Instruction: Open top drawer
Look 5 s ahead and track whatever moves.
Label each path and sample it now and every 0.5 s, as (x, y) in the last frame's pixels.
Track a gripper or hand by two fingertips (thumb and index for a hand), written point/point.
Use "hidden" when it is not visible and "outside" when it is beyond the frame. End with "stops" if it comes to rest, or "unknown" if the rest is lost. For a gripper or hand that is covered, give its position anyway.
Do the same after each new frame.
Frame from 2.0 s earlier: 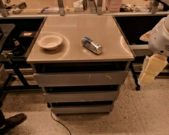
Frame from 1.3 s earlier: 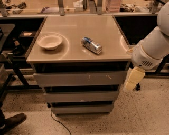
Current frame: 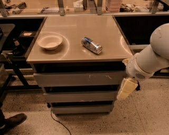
robot gripper with yellow fingers: (123, 61)/(120, 99) (117, 62)/(113, 99) (113, 64)/(108, 99) (111, 64)/(106, 99) (109, 64)/(103, 98) (108, 65)/(102, 98) (106, 66)/(100, 98) (104, 67)/(98, 97) (103, 67)/(97, 96) (102, 68)/(97, 96) (102, 69)/(97, 98)
human hand: outside outside outside outside outside outside outside (1, 96)/(0, 100) (3, 96)/(0, 101) (5, 99)/(0, 104) (6, 105)/(1, 110)

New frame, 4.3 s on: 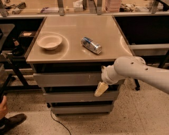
grey top drawer: (81, 74) (81, 74) (81, 75) (81, 76) (81, 76) (81, 77) (81, 77) (81, 79) (81, 84) (81, 85) (81, 87)
robot gripper with yellow fingers: (102, 67)/(97, 95) (102, 69)/(97, 98) (102, 70)/(98, 100) (103, 71)/(98, 101) (104, 71)/(99, 102) (104, 72)/(99, 104) (104, 73)/(99, 104) (104, 76)/(101, 108) (107, 83)/(105, 116) (107, 83)/(104, 115) (110, 86)/(107, 120)
human hand: (5, 96)/(0, 102) (5, 103)/(0, 108) outside outside outside outside outside outside outside outside outside

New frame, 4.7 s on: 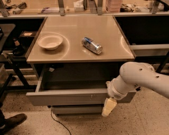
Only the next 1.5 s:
grey top drawer: (81, 85) (81, 87) (81, 90) (81, 91)
robot gripper with yellow fingers: (107, 83)/(104, 115) (111, 88)/(109, 122) (116, 93)/(113, 129) (119, 97)/(116, 133)

